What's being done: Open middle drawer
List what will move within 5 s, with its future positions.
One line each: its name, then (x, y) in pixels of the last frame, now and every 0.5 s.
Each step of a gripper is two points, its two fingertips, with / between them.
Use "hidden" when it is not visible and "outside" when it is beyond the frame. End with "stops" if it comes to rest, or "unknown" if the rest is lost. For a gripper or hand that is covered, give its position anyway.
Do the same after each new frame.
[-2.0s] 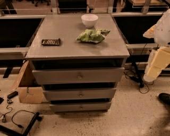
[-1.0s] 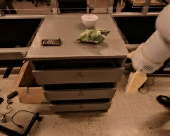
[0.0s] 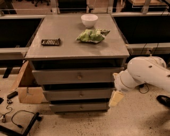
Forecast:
grey wooden drawer with knob: (80, 92) (80, 92) (80, 92) (80, 92) (80, 92) (80, 92) (80, 92) (80, 93) (80, 94) (80, 96) (80, 98)
robot gripper: (112, 105)/(114, 75) (110, 107)/(112, 77) (107, 111)/(108, 82) (105, 112)/(105, 85) (103, 111)/(103, 86) (101, 110)/(102, 86) (100, 108)/(101, 86) (100, 102)/(101, 91) (101, 101)/(101, 94) (102, 101)/(102, 96) (103, 102)/(103, 97)

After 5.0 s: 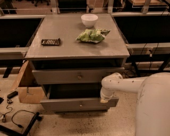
robot gripper: (103, 102)/(103, 97) (103, 103)/(103, 98) (104, 104)/(104, 100) (104, 105)/(104, 101) (104, 107)/(104, 101) (104, 107)/(104, 102) (105, 108)/(105, 103) (105, 108)/(105, 103) (105, 109)/(105, 102) (105, 116)/(105, 95) (105, 119)/(105, 93)

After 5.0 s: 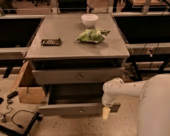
grey wooden drawer with knob: (80, 101) (80, 101) (80, 103) (80, 105) (80, 106) stops
robot gripper: (105, 119)/(105, 93) (104, 119)/(105, 100) (105, 118)/(106, 107) (106, 119)/(106, 111) (107, 120)/(107, 113) (108, 121)/(108, 114) (108, 121)/(108, 115) (108, 121)/(108, 115) (108, 122)/(108, 115) (109, 127)/(109, 110) (109, 132)/(109, 104)

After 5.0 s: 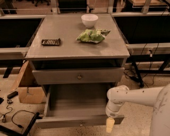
robot gripper: (109, 132)/(109, 104) (109, 132)/(109, 111) (110, 132)/(109, 118) (110, 132)/(109, 123) (110, 131)/(109, 123) (110, 130)/(109, 122) (110, 129)/(109, 122) (110, 129)/(109, 122) (110, 129)/(109, 122) (110, 134)/(109, 115) (112, 133)/(111, 107)

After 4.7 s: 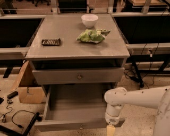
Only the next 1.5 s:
robot gripper: (110, 135)/(109, 112) (113, 132)/(111, 104) (116, 128)/(113, 96) (118, 126)/(114, 91)

